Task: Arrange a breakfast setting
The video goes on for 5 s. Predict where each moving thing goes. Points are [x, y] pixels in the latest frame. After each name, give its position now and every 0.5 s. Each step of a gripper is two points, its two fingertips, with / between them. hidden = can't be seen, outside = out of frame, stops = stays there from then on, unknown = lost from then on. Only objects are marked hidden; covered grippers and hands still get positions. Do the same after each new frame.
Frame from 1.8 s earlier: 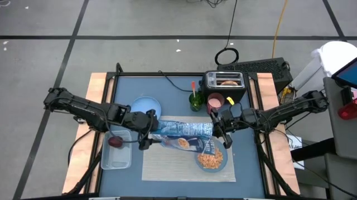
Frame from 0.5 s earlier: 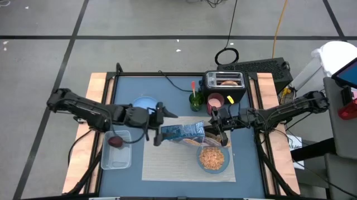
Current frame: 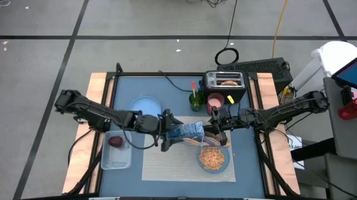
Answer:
blue frosted flakes cereal bag: [195, 134] [195, 134] [196, 134] [194, 134] [190, 133] [184, 131] [172, 114] [169, 88] [162, 72] [156, 69] [152, 69]
robot's left gripper: [183, 124]/[184, 140] [184, 125]/[185, 141] [184, 128]/[184, 137] [184, 131]/[184, 135] [180, 129]/[180, 132] [176, 127]/[176, 127] [163, 109]/[163, 109] [150, 80]/[150, 80] [149, 70]/[149, 70] [143, 67]/[143, 67] [141, 67]/[141, 68]
robot's right gripper: [199, 126]/[199, 126] [199, 126]/[199, 126] [199, 126]/[199, 126] [199, 126]/[199, 125] [201, 129]/[199, 121] [202, 127]/[200, 118] [202, 126]/[201, 116] [202, 120]/[201, 111] stops

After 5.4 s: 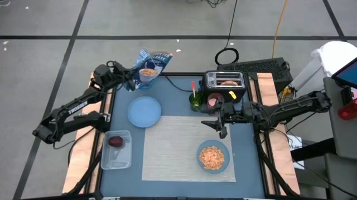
blue frosted flakes cereal bag: [150, 69] [146, 69] [144, 70] [142, 71] [141, 72] [140, 72] [144, 71] [150, 70] [151, 70] [149, 71] [147, 73]
robot's left gripper: [139, 72]/[139, 72] [135, 74]/[135, 74] [134, 78]/[134, 78] [133, 79]/[133, 79] [131, 79]/[134, 82] [132, 76]/[135, 80] [134, 78]/[134, 78] [144, 76]/[144, 76] [142, 76]/[143, 78] [140, 75]/[144, 80] [138, 72]/[142, 78]

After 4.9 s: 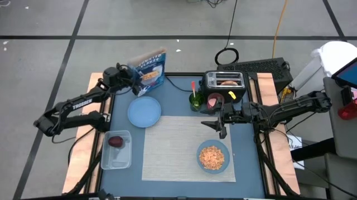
robot's left gripper: [138, 73]/[143, 78] [136, 69]/[141, 75] [135, 69]/[141, 75] [134, 67]/[142, 76] [131, 63]/[140, 72] [125, 57]/[134, 66] [131, 63]/[135, 76] [139, 76]/[137, 91] [142, 87]/[136, 102] [149, 99]/[142, 113] [158, 120]/[156, 129]
robot's right gripper: [201, 122]/[200, 113] [201, 122]/[200, 113] [201, 122]/[200, 113] [201, 122]/[200, 113] [201, 122]/[200, 113] [201, 122]/[200, 113] [201, 122]/[200, 113] [201, 122]/[200, 113] [206, 111]/[206, 102] [210, 104]/[210, 96] [209, 104]/[210, 96]

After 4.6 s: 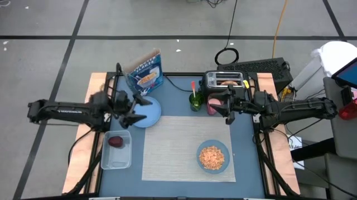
blue plate: [144, 112] [144, 112] [144, 112] [144, 112] [145, 110] [149, 111] [158, 127] [167, 143] [169, 148] [168, 151] [167, 154]
robot's left gripper: [153, 104]/[147, 117] [157, 121]/[156, 130] [152, 118]/[155, 128] [152, 118]/[154, 127] [152, 121]/[153, 125] [152, 123]/[152, 123] [164, 135]/[164, 135] [167, 158]/[166, 159] [164, 163]/[164, 164] [165, 160]/[164, 167] [168, 151]/[168, 158]

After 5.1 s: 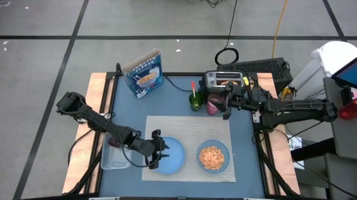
bagel half: [229, 85] [229, 85] [229, 85] [229, 85] [229, 85] [229, 84] [228, 84] [227, 84] [227, 83] [226, 81] [226, 79]
robot's left gripper: [169, 149]/[169, 156] [172, 137]/[173, 144] [173, 136]/[174, 142] [173, 136]/[174, 142] [173, 136]/[174, 142] [173, 136]/[174, 142] [173, 136]/[174, 142] [173, 136]/[174, 142] [173, 136]/[174, 142] [175, 135]/[176, 142] [177, 131]/[178, 138]
robot's right gripper: [208, 98]/[210, 91] [216, 79]/[221, 73] [220, 80]/[226, 75] [226, 85]/[231, 79] [226, 87]/[230, 81] [226, 85]/[229, 81] [227, 84]/[228, 82] [227, 83]/[228, 82] [227, 81]/[228, 81] [230, 78]/[230, 77] [231, 74]/[231, 74]

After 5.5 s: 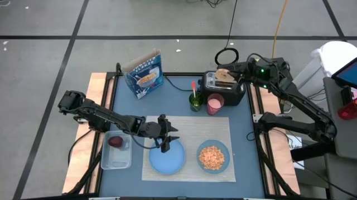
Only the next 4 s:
bagel half: [225, 76] [218, 81] [208, 91] [197, 102] [190, 109] [189, 111] stops
robot's left gripper: [178, 131]/[179, 137] [180, 125]/[182, 131] [183, 115]/[185, 121] [184, 111]/[187, 117] [185, 110]/[188, 116] stops
robot's right gripper: [228, 72]/[228, 72] [222, 75]/[222, 74] [214, 87]/[214, 86] [199, 97]/[199, 96] [193, 104]/[193, 104] [193, 107]/[192, 106] stops

